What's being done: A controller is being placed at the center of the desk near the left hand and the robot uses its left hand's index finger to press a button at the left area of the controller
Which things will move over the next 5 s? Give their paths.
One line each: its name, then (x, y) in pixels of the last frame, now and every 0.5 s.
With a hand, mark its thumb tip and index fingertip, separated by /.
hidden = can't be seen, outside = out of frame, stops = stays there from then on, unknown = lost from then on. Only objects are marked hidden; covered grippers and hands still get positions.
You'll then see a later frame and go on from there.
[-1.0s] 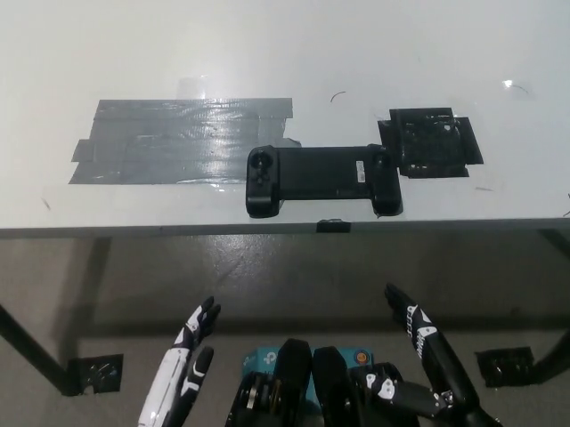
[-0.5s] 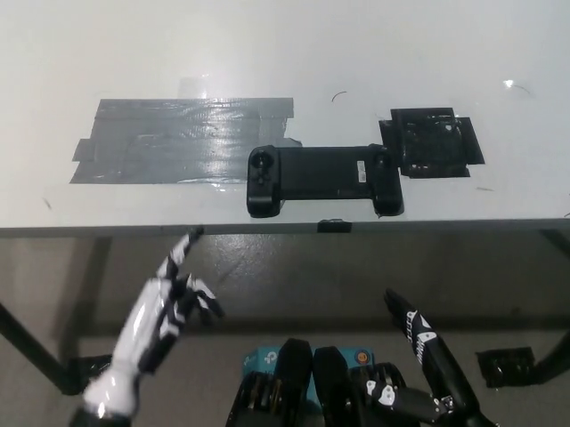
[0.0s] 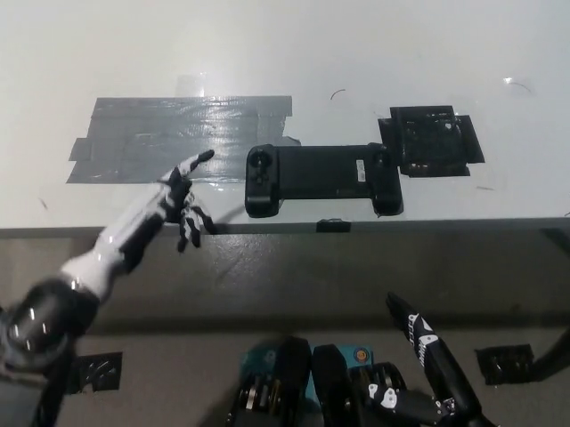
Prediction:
left hand: (187, 182)/(212, 153) (226, 153)/(241, 166) (239, 158)/(250, 189) (233, 156)/(246, 189) (234, 154)/(246, 189) (236, 144)/(248, 183) (243, 137)/(249, 171) (246, 127)/(252, 160) (249, 128)/(255, 160) (252, 131)/(259, 163) (253, 135)/(260, 167)
right hand: (354, 384)/(390, 294) (357, 380)/(392, 290) (358, 376)/(391, 286) (358, 375)/(390, 286) (358, 374)/(389, 285) (357, 366)/(387, 279) (356, 366)/(387, 279) (356, 364)/(387, 278) (356, 361)/(386, 275) (354, 351)/(383, 267) (354, 349)/(382, 266)

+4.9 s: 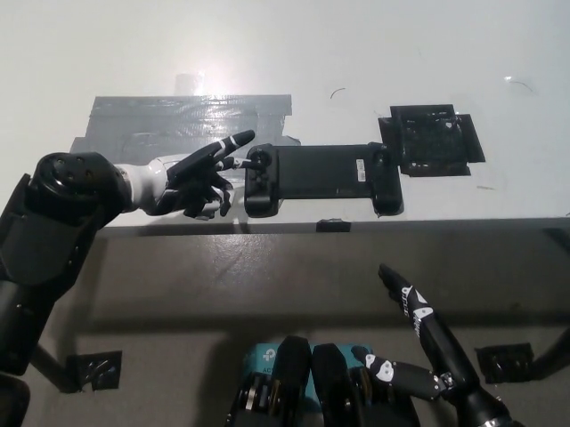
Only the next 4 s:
left hand: (253, 133)/(260, 165) (253, 140)/(261, 171) (253, 143)/(261, 174) (258, 151)/(261, 176) (263, 157)/(262, 176) (275, 157)/(285, 173) (274, 178)/(309, 186) (216, 272)/(267, 258) (224, 303)/(256, 287)
right hand: (354, 350)/(382, 266) (353, 349)/(381, 264) (353, 349)/(381, 264) (352, 348)/(381, 264) (351, 348)/(380, 263) (350, 348)/(379, 262) (350, 347)/(379, 261) (349, 350)/(379, 263) (350, 365)/(380, 273)

